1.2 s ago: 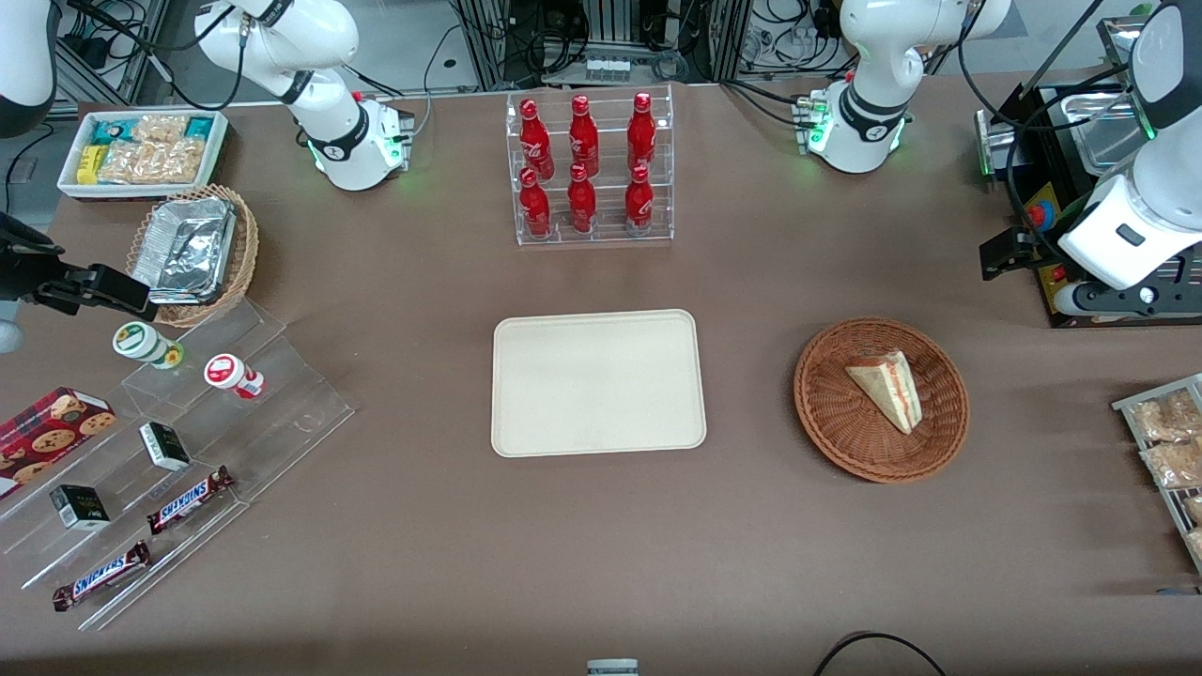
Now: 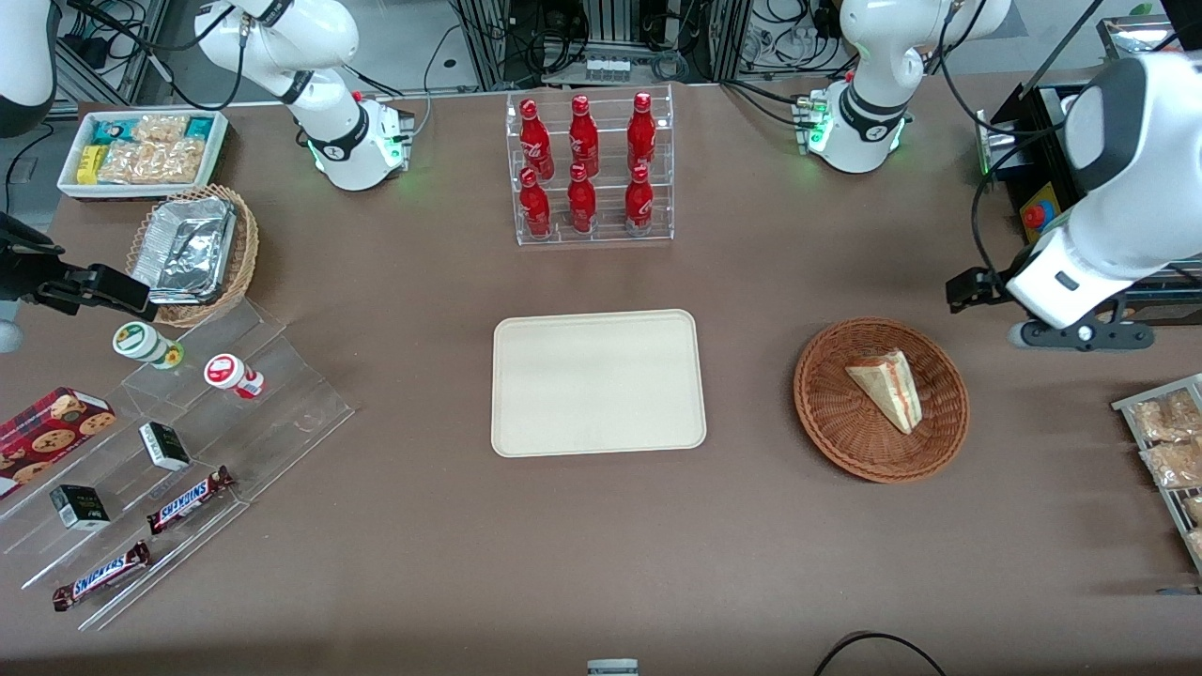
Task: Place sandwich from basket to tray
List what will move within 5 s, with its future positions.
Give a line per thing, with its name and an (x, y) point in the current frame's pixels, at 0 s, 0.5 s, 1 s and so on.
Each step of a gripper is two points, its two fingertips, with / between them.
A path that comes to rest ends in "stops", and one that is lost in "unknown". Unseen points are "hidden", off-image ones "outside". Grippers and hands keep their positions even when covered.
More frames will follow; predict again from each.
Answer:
wrapped triangular sandwich: (888, 387) (888, 387) (888, 387) (888, 387) (888, 387) (888, 387) (888, 387) (888, 386) (877, 383) (822, 379) (725, 376)
gripper: (955, 307)/(1025, 308) (925, 335)/(988, 337) (905, 351)/(962, 346) (890, 374)/(932, 346) (885, 378)/(925, 347) (875, 382)/(914, 352) (871, 383)/(907, 355) (879, 376)/(893, 365) (877, 364)/(885, 359) (821, 351)/(829, 348) (718, 343)/(726, 342)

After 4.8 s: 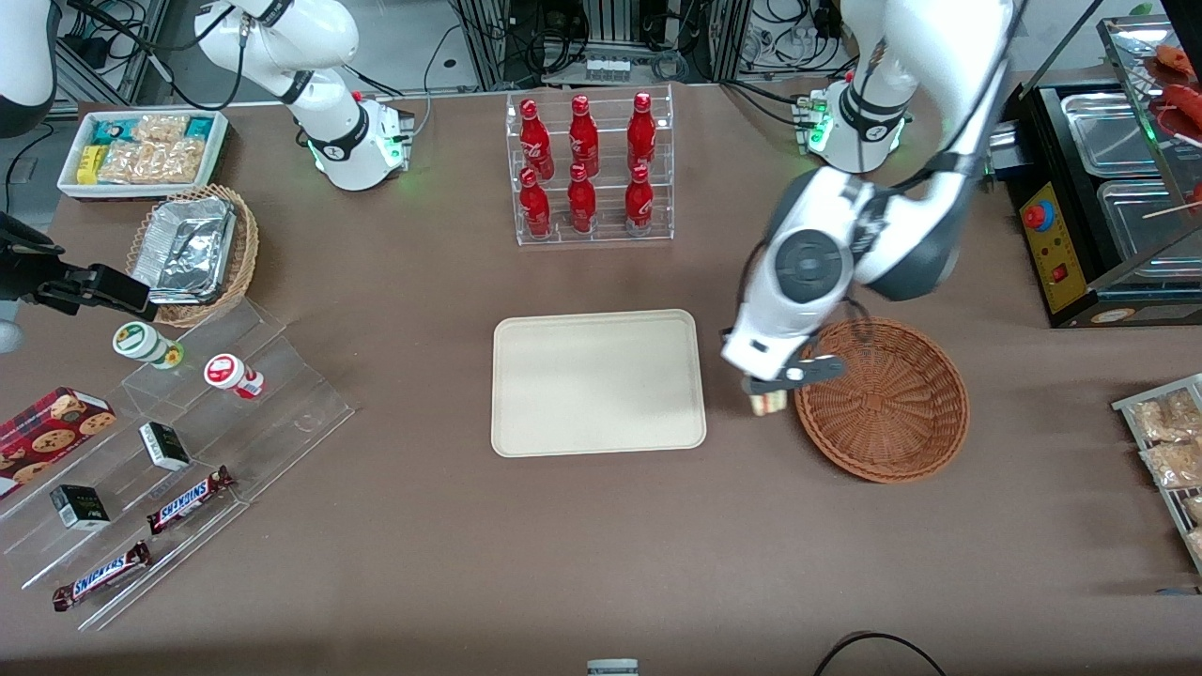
wrapped triangular sandwich: (766, 377) (668, 374) (629, 374) (612, 375) (595, 376) stops
gripper: (756, 344)/(765, 342) (662, 343)/(670, 342) (600, 353)/(608, 352) (590, 357)/(598, 356) (592, 355)/(599, 353) (592, 355)/(601, 353) (571, 358)/(613, 349) (557, 349)/(611, 340) (605, 349)/(663, 346) (715, 354)/(777, 360) (847, 326)/(913, 339)

